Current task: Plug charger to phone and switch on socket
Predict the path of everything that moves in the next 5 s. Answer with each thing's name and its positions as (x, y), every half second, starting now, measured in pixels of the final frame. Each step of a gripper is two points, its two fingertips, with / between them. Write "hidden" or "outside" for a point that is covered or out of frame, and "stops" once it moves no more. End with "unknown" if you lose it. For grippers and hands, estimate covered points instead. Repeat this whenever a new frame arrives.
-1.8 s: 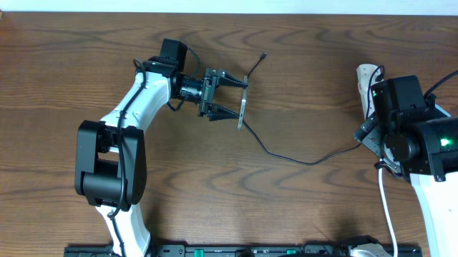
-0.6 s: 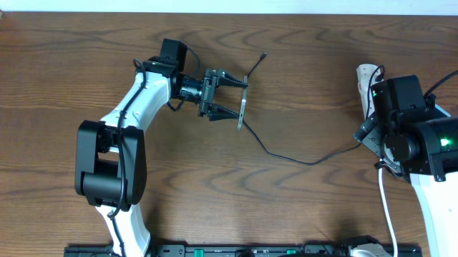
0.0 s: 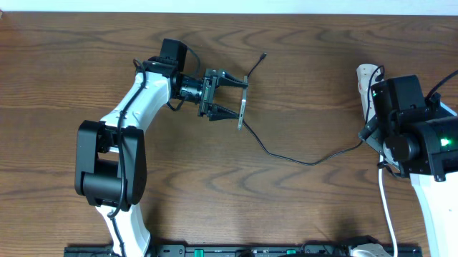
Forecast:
robot's right gripper: (380, 131)/(421, 162) (375, 126)/(414, 157) (350, 116)/(384, 147) (313, 114)/(351, 132) (281, 107)/(320, 114) (243, 119)/(282, 117) (230, 108)/(272, 108) (230, 111)/(263, 114) (240, 106)/(259, 109) (242, 106)/(258, 108) (240, 105)/(254, 107)

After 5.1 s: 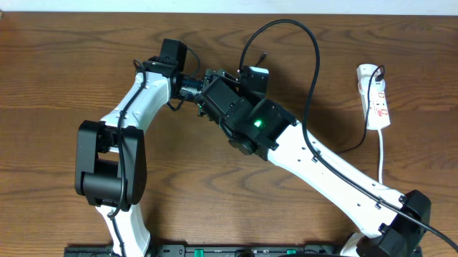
robot's right gripper: (240, 105)/(253, 107) (239, 105)/(251, 107) (239, 104)/(250, 106) (239, 104)/(249, 106) (238, 103)/(248, 105) (239, 103)/(247, 105) (240, 103)/(245, 104) stops

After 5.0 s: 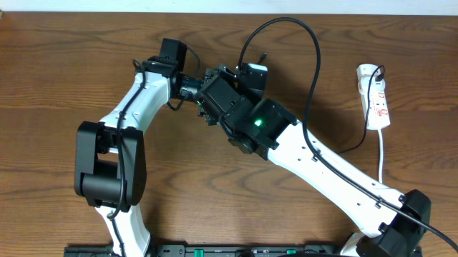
robot's left gripper: (241, 117)/(249, 82) (241, 117)/(249, 82) (246, 93)/(252, 68) (248, 84)/(253, 59) stops
robot's right gripper: (244, 102)/(244, 102) (262, 97)/(262, 97) (294, 92)/(294, 92) (308, 87)/(308, 87) (302, 83)/(302, 83) (302, 83)/(302, 83) (302, 83)/(302, 83) (301, 80)/(301, 80) stops

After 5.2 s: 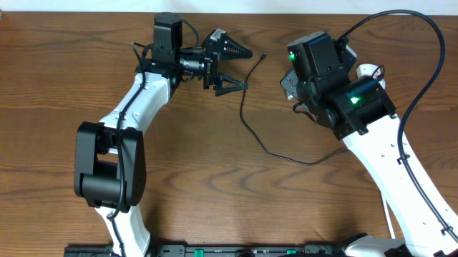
Galaxy S25 Ultra phone: (301, 84) (300, 84) (300, 84) (297, 82) (286, 76) (271, 69) (268, 63) (258, 69) (249, 74) (245, 73) (244, 73)
robot's left gripper: (248, 85)/(253, 58) (248, 85)/(253, 58) (248, 85)/(253, 58) (248, 85)/(253, 58) (247, 79)/(254, 53) (247, 78)/(253, 50) (247, 90)/(254, 52) (248, 88)/(253, 56) (248, 85)/(252, 60) (249, 81)/(252, 64) (250, 76)/(251, 69)
robot's right gripper: (300, 78)/(301, 78) (300, 78)/(301, 79) (300, 79)/(300, 79) (299, 79)/(299, 79) (291, 75)/(291, 75) (280, 71)/(280, 71) (276, 65)/(276, 65) (261, 71)/(261, 71) (255, 76)/(255, 76) (252, 73)/(252, 74) (250, 73)/(250, 73)

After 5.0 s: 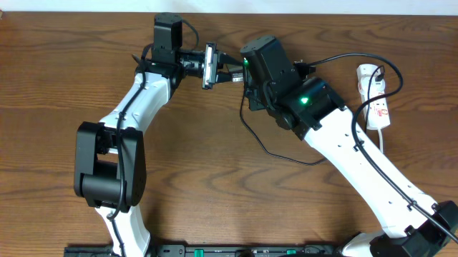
Galaxy S25 Ultra phone: (244, 73) (245, 69) (246, 65) (245, 60) (247, 59) (243, 65) (237, 74) (206, 76) (178, 82) (164, 89) (163, 91)
robot's left gripper: (250, 76)/(251, 68) (250, 73)/(250, 72) (251, 67)/(251, 65) (249, 60)/(249, 59) (252, 60)/(252, 59) (251, 63)/(251, 62) (242, 75)/(243, 75) (209, 66)/(210, 65) (182, 68)/(183, 68) (167, 73)/(168, 73) (166, 75)/(168, 75)
robot's right gripper: (250, 73)/(250, 73) (248, 69)/(248, 77) (245, 50)/(258, 86) (304, 51)/(328, 84) (314, 71)/(345, 98) (317, 75)/(350, 100) (318, 76)/(353, 99) (308, 81)/(343, 101) (303, 83)/(339, 102) (283, 90)/(318, 103) (269, 63)/(303, 75)

